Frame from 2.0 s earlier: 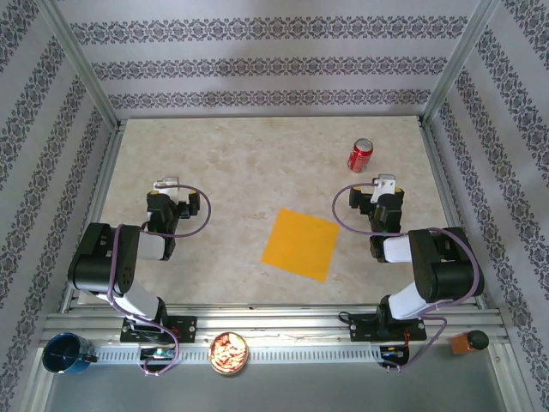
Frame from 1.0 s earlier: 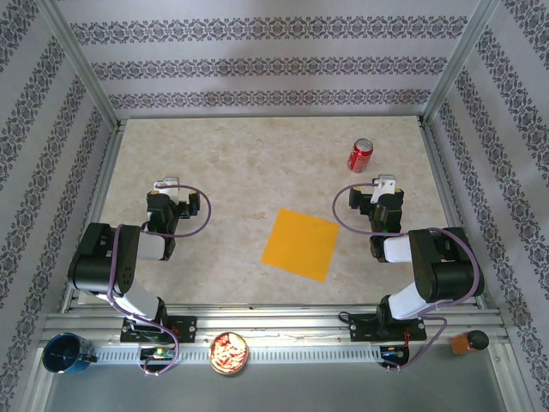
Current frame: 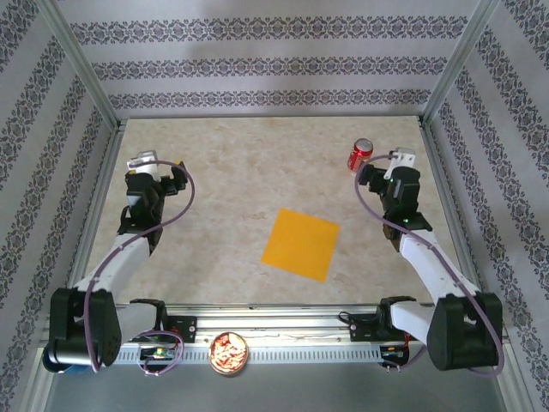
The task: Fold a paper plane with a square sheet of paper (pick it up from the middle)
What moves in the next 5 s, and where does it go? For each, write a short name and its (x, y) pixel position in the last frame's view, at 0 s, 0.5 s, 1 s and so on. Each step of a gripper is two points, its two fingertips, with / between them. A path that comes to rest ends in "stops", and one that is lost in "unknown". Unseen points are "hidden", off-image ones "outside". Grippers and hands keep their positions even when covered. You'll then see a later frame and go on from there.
orange square paper sheet: (300, 244) (300, 244) (300, 244) (300, 244) (287, 239) (265, 235) (253, 237) (254, 237) (258, 238) stops
robot's left gripper: (144, 169)/(176, 163) (170, 185)/(193, 176) (196, 217)/(211, 204) (210, 226)/(226, 218) (211, 227)/(229, 219) (209, 230)/(228, 221) (213, 238)/(236, 228) (214, 232)/(238, 222) (206, 229)/(233, 222) (216, 224)/(242, 219) (247, 226)/(277, 228)
robot's right gripper: (368, 162)/(400, 168) (354, 183)/(373, 196) (308, 234)/(328, 245) (302, 232)/(321, 242) (288, 231)/(307, 239) (261, 223)/(280, 227) (252, 225)/(271, 225) (248, 222)/(265, 227) (257, 223)/(275, 232) (272, 205)/(291, 216) (317, 213)/(335, 227)

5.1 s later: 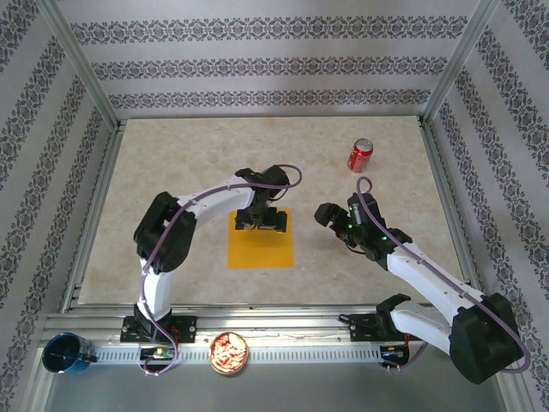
orange square paper sheet: (260, 238) (260, 238) (260, 238) (260, 238) (260, 238) (260, 238) (260, 238) (260, 238) (273, 233) (287, 229) (294, 228)
robot's left gripper: (248, 229)/(277, 231) (243, 236)/(271, 235) (242, 239)/(270, 238) (245, 238)/(272, 238) (245, 240)/(272, 239) (246, 240)/(271, 239) (247, 240)/(271, 239) (251, 240)/(267, 240) (263, 236)/(273, 236) (291, 225)/(300, 223) (286, 226)/(294, 223)
robot's right gripper: (319, 213)/(338, 227) (317, 218)/(336, 231) (305, 219)/(325, 230) (304, 220)/(324, 230) (303, 220)/(324, 230) (305, 219)/(326, 230) (305, 220)/(326, 231) (313, 217)/(335, 231) (323, 214)/(345, 229) (331, 210)/(351, 227) (324, 205)/(338, 218)

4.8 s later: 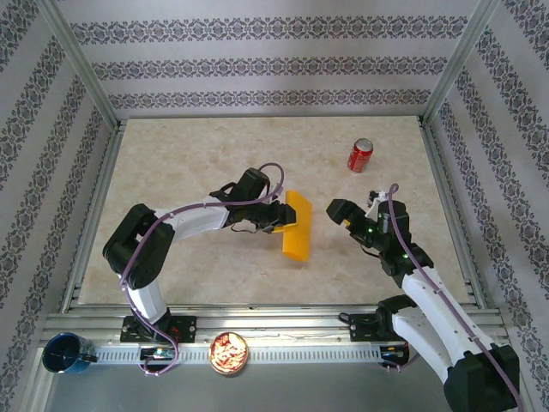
orange square paper sheet: (296, 226) (289, 233) (282, 235) (276, 236) stops
robot's left gripper: (289, 226)/(297, 223) (279, 234)/(288, 230) (266, 237)/(280, 233) (256, 238)/(270, 235) stops
robot's right gripper: (328, 205)/(344, 219) (308, 215)/(324, 226) (306, 217)/(322, 227) (302, 216)/(319, 227) (300, 217)/(317, 228) (300, 217)/(317, 228) (299, 219)/(317, 230) stops

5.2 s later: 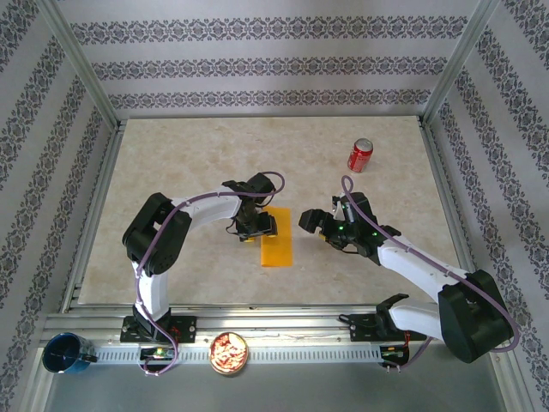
robot's left gripper: (254, 239)/(271, 236) (254, 239)/(271, 236) (254, 239)/(271, 236) (254, 239)/(271, 236) (254, 239)/(271, 236) (254, 239)/(271, 236) (254, 238)/(272, 234) (262, 220)/(266, 218) (271, 229)/(271, 229) (266, 235)/(267, 235) (262, 238)/(263, 238)
robot's right gripper: (300, 222)/(318, 234) (300, 221)/(318, 233) (300, 222)/(318, 234) (304, 228)/(311, 232) (288, 234)/(289, 234) (284, 236)/(284, 236) stops

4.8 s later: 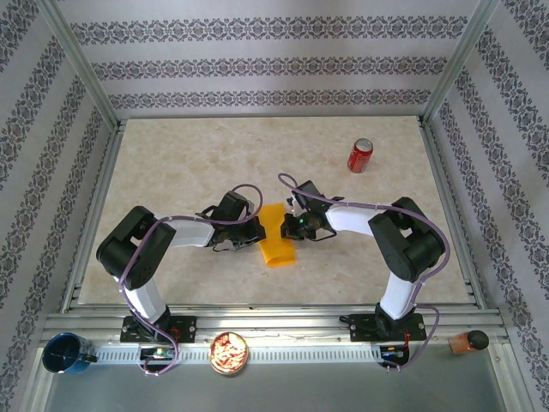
robot's left gripper: (264, 237)/(264, 237) (268, 234)/(268, 234) (263, 247)/(263, 247) (266, 244)/(267, 244) (266, 257)/(266, 257) (267, 252)/(267, 251) (270, 260)/(270, 260) (263, 273)/(263, 273) (263, 234)/(265, 234) (264, 230)/(265, 229) (263, 226)/(264, 225)

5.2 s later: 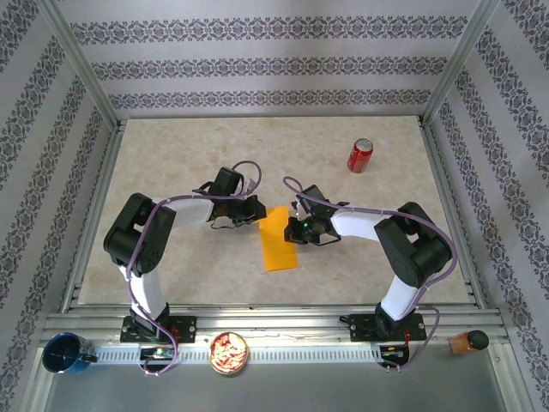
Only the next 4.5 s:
robot's left gripper: (265, 217)/(266, 216) (261, 221)/(262, 221) (260, 216)/(262, 215) (264, 213)/(264, 213) (261, 213)/(261, 212) (265, 203)/(265, 203) (270, 238)/(270, 238) (267, 235)/(267, 235) (269, 229)/(269, 228) (268, 227)/(268, 227)

